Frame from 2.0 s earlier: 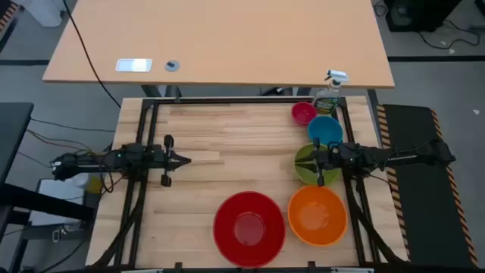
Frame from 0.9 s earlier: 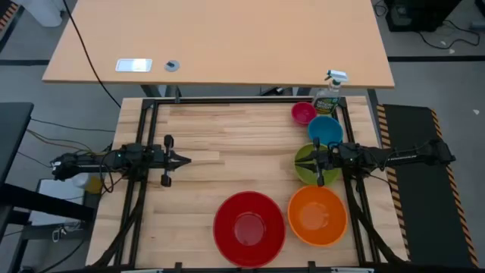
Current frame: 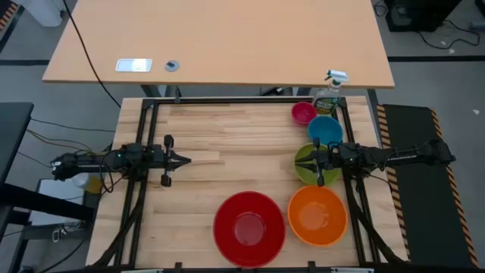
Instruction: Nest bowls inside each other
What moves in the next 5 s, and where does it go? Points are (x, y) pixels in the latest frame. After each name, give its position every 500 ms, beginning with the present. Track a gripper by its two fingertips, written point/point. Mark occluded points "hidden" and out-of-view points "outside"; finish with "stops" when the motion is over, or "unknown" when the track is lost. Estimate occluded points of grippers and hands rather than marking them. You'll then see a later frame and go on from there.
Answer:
orange bowl: (318, 215) (318, 215) (318, 215) (318, 215) (318, 215) (318, 215) (317, 215) (317, 215) (316, 214) (314, 212) (314, 202)
robot's left gripper: (191, 161)/(191, 162) (191, 161)/(191, 162) (190, 159)/(190, 160) (176, 147)/(175, 149) (179, 142)/(179, 143) (192, 136)/(193, 140) (201, 134)/(203, 144) stops
robot's right gripper: (295, 164)/(295, 162) (295, 164)/(295, 162) (296, 152)/(296, 150) (293, 148)/(293, 146) (281, 156)/(280, 154) (296, 173)/(296, 172) (324, 182)/(326, 177) (320, 187)/(322, 183) (319, 185)/(319, 184) (321, 184)/(321, 184) (324, 178)/(324, 178)

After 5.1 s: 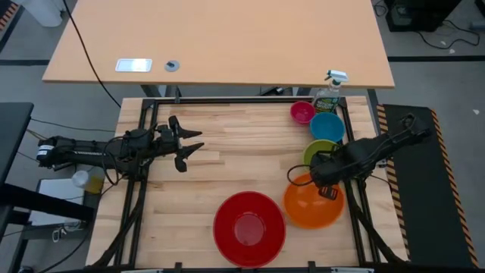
orange bowl: (314, 200) (316, 201) (279, 217) (255, 221) (254, 224) stops
robot's right gripper: (327, 177)/(327, 177) (327, 176)/(327, 176) (292, 188)/(292, 188) (265, 194)/(265, 193) (264, 196)/(264, 196) (265, 201)/(266, 197) (297, 174)/(300, 167) (312, 178)/(316, 170) (313, 176)/(317, 168) (308, 185)/(311, 176) (314, 180)/(315, 178)

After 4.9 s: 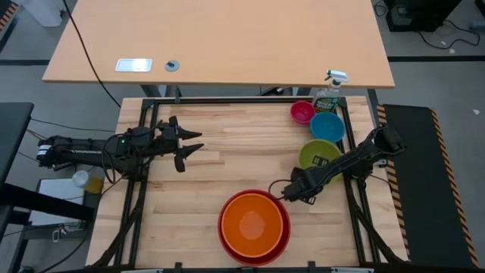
green bowl: (321, 161) (323, 158) (303, 150) (258, 187) (252, 218) stops
robot's right gripper: (314, 181)/(315, 177) (316, 179)/(316, 178) (298, 176)/(298, 176) (264, 214)/(264, 214) (267, 239)/(266, 239) (266, 237)/(264, 232) (274, 229)/(272, 220) (290, 197)/(290, 191) (313, 155)/(316, 150) (311, 141)/(317, 131) (311, 138)/(315, 133)

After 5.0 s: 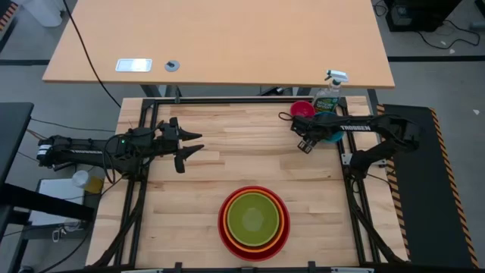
blue bowl: (327, 127) (326, 126) (314, 135) (280, 166) (263, 199) (254, 215) stops
robot's right gripper: (311, 138)/(316, 133) (317, 141)/(317, 140) (304, 142)/(305, 142) (273, 193)/(273, 192) (260, 237)/(260, 236) (260, 234)/(258, 230) (262, 232)/(260, 220) (279, 180)/(279, 170) (286, 150)/(290, 142) (290, 123)/(295, 115) (294, 125)/(298, 118)

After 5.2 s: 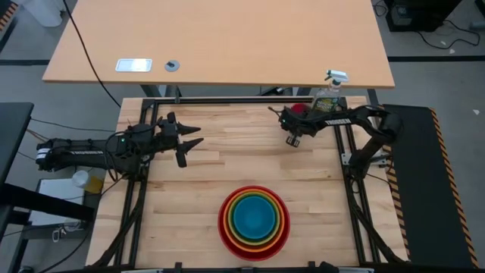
small pink bowl: (301, 114) (288, 147) (261, 198) (251, 216) stops
robot's left gripper: (200, 129)/(203, 139) (200, 129)/(203, 139) (200, 130)/(203, 139) (200, 130)/(203, 139) (200, 130)/(203, 139) (200, 130)/(203, 139) (201, 133)/(203, 143) (195, 137)/(196, 147) (196, 148)/(197, 157) (195, 155)/(195, 164) (194, 160)/(194, 169)
robot's right gripper: (296, 127)/(297, 125) (293, 156)/(293, 156) (258, 224)/(257, 223) (254, 229)/(254, 228) (255, 229)/(254, 220) (257, 213)/(256, 202) (272, 182)/(272, 173) (297, 151)/(299, 143) (301, 142)/(304, 134) (306, 138)/(308, 133) (305, 137)/(308, 131)

